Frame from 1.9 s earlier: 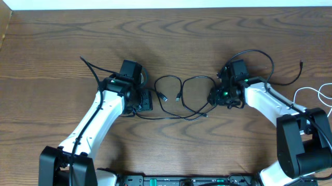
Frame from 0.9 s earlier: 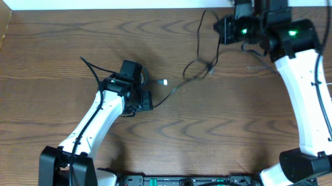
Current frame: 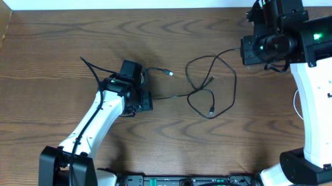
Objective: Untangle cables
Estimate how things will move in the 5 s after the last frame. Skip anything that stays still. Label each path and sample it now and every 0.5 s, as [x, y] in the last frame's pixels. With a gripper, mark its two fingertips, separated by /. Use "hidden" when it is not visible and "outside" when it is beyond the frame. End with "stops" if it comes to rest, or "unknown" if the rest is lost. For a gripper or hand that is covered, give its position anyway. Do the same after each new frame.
black USB cable: [201, 81] [202, 80] [203, 79] [201, 75] [196, 75] [188, 77] [183, 79] stops
black USB cable: [212, 88] [210, 88] [210, 88] [210, 88] [210, 88] [209, 88] [208, 88] [208, 88] [208, 88] [206, 89] [216, 81]
robot's left gripper: [136, 107]/[151, 105] [148, 99]/[167, 101] [162, 94]/[176, 106] [168, 99]/[169, 100] [149, 77]/[150, 77] [129, 87]/[130, 87] [130, 91]/[131, 91] stops
robot's right gripper: [246, 53]/[247, 53] [244, 52]/[254, 51] [244, 52]/[254, 51] [244, 52]/[254, 51] [241, 57]/[251, 56] [228, 82]/[241, 81] [216, 100]/[226, 100] [218, 82]/[230, 82] [219, 74]/[233, 73] [225, 77]/[225, 77] [227, 84]/[227, 84]

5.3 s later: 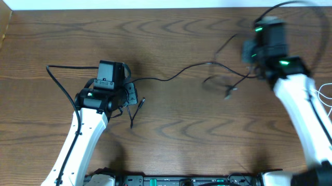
black USB cable: [182, 81] [187, 86] [190, 88] [188, 83] [186, 78] [199, 81] [217, 88] [212, 87] [201, 85] [190, 84] [201, 66]
black USB cable: [233, 68] [279, 76] [305, 84] [302, 94] [299, 104] [300, 107] stops
robot's left gripper: [129, 93]/[130, 93] [129, 93]/[130, 93] [112, 98]/[113, 97] [109, 96]/[110, 96] [124, 80]/[125, 79] [186, 68]/[186, 69] [195, 78]/[195, 78] [194, 80]/[194, 81] [181, 69]/[181, 69] [167, 64]/[168, 64] [157, 80]/[174, 80]
robot's right gripper: [256, 43]/[256, 43] outside outside outside [312, 62]/[327, 77] [236, 71]/[257, 70] [198, 80]/[214, 66] [192, 69]/[200, 59] [195, 66]/[195, 66] [186, 69]/[186, 69] [207, 35]/[207, 35]

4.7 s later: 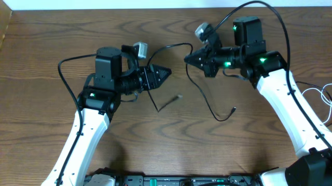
black USB cable: [186, 84] [212, 54] [257, 54] [327, 83] [319, 83] [312, 83] [306, 84] [301, 85] [297, 87] [299, 73] [301, 62]
robot's left gripper: [162, 72]/[171, 71] [155, 79]/[173, 80] [134, 87]/[156, 85] [133, 88]/[155, 85] [133, 89]/[155, 86] [133, 91]/[155, 88] [133, 91]/[155, 88] [133, 91]/[155, 88] [116, 88]/[140, 84] [106, 114]/[131, 110] [101, 125]/[127, 118]
robot's right gripper: [186, 58]/[186, 58] [231, 28]/[231, 28] [287, 30]/[287, 30] outside outside outside outside [327, 47]/outside [268, 50]/[294, 54] [236, 84]/[261, 84] [226, 100]/[251, 100]

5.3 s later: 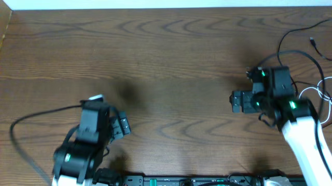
robot's left gripper: [97, 124]/[124, 117] [94, 126]/[121, 119] [94, 126]/[121, 119] [94, 127]/[121, 119] [94, 126]/[121, 119] [94, 126]/[121, 119] [94, 126]/[121, 119] [94, 126]/[121, 119] [94, 126]/[121, 119] [93, 127]/[119, 119] [81, 121]/[106, 112]
robot's right gripper: [231, 98]/[258, 96] [239, 101]/[268, 98] [240, 106]/[269, 103] [248, 100]/[281, 95] [251, 100]/[283, 97] [249, 104]/[279, 103] [256, 102]/[285, 105] stops

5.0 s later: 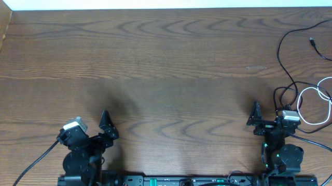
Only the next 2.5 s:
robot's left gripper: [81, 121]/[106, 112] [81, 103]/[107, 97] [92, 105]/[119, 104] stops

